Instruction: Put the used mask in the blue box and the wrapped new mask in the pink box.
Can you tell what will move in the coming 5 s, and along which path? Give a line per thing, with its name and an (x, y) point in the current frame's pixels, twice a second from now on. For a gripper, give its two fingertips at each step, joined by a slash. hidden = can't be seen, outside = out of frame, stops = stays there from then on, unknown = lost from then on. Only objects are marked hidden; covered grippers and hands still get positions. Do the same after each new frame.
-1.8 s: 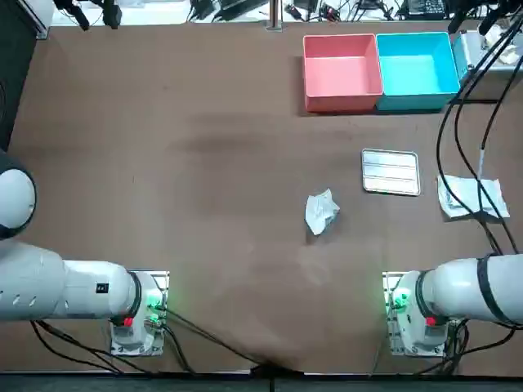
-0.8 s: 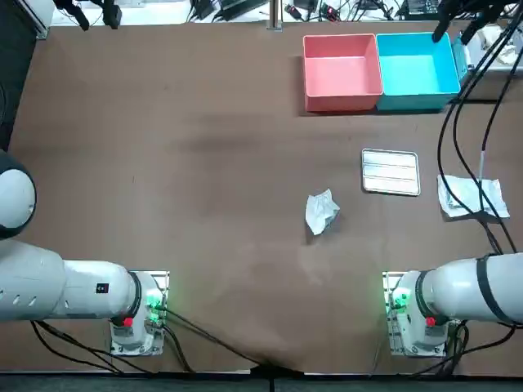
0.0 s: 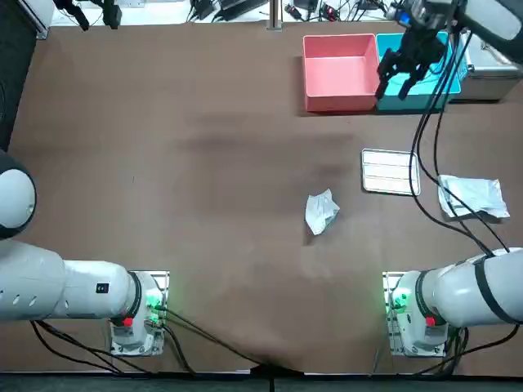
crumpled used mask: (321, 212) (321, 212) (321, 212) (321, 212) (321, 212) (321, 212) (321, 211) (320, 207) (324, 184) (348, 137) (383, 85)
right gripper: (378, 98)/(401, 99) (355, 122)/(376, 123) (340, 149)/(360, 147) (332, 173)/(352, 169) (328, 193)/(347, 187) (327, 205)/(345, 199) (327, 209)/(341, 206) (328, 207)/(336, 209) (333, 180)/(339, 183) (358, 132)/(363, 136) (395, 82)/(400, 86)

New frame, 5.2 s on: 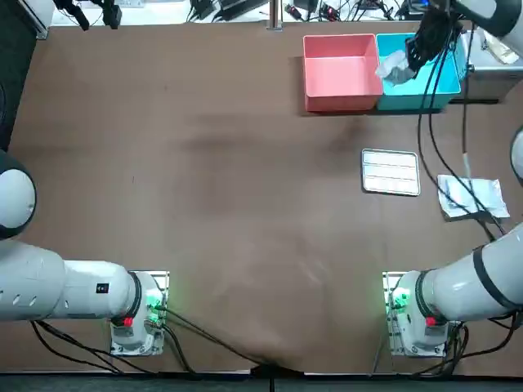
crumpled used mask: (395, 68) (405, 56) (411, 63) (409, 71) (406, 78) stops
right gripper: (408, 66)/(413, 70) (416, 59)/(421, 63) (421, 65)/(426, 69) (419, 62)/(433, 65) (418, 59)/(440, 60) (438, 76)/(462, 73) (452, 96)/(477, 89) (437, 128)/(461, 120) (430, 158)/(454, 148) (432, 177)/(454, 166) (436, 188)/(454, 175)

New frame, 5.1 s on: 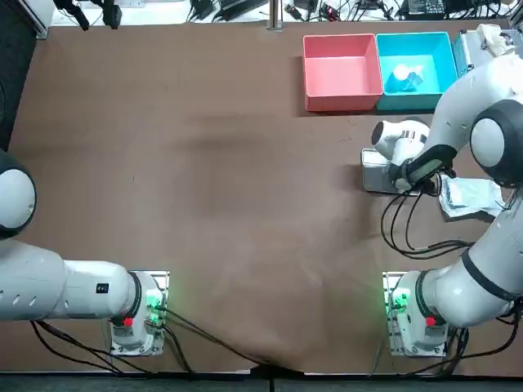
right gripper: (436, 190)/(454, 176) (439, 191)/(459, 176) (441, 189)/(462, 174) (446, 192)/(458, 181) (448, 191)/(459, 182) (449, 190)/(460, 182) (449, 189)/(460, 181) (449, 188)/(460, 181) (452, 190)/(459, 186) (454, 192)/(459, 190) (458, 193)/(463, 191)

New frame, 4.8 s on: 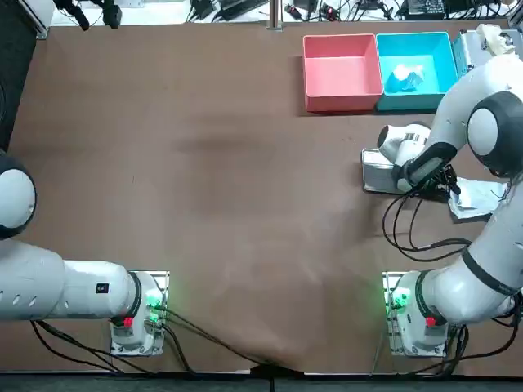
wrapped new mask: (480, 199) (480, 199) (480, 193) (472, 171) (475, 132) (442, 84) (408, 66) (375, 55) (369, 61) (364, 68) (354, 75)
right gripper: (455, 194)/(460, 191) (460, 193)/(465, 190) (464, 185)/(469, 182) (468, 154)/(474, 151) (473, 106)/(479, 104) (439, 53)/(445, 51) (405, 39)/(411, 37) (373, 33)/(378, 31) (365, 40)/(371, 38) (360, 52)/(366, 51) (350, 57)/(362, 60)

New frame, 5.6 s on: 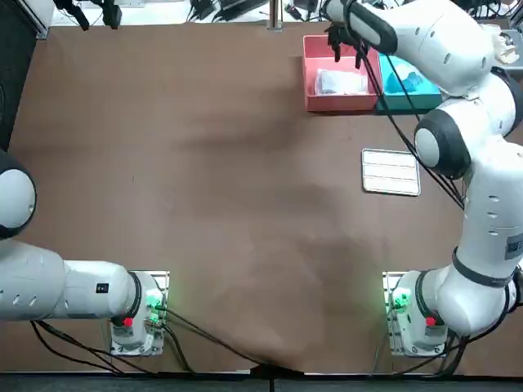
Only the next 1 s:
right gripper: (337, 61)/(358, 68) (354, 32)/(378, 37) (392, 19)/(418, 16)

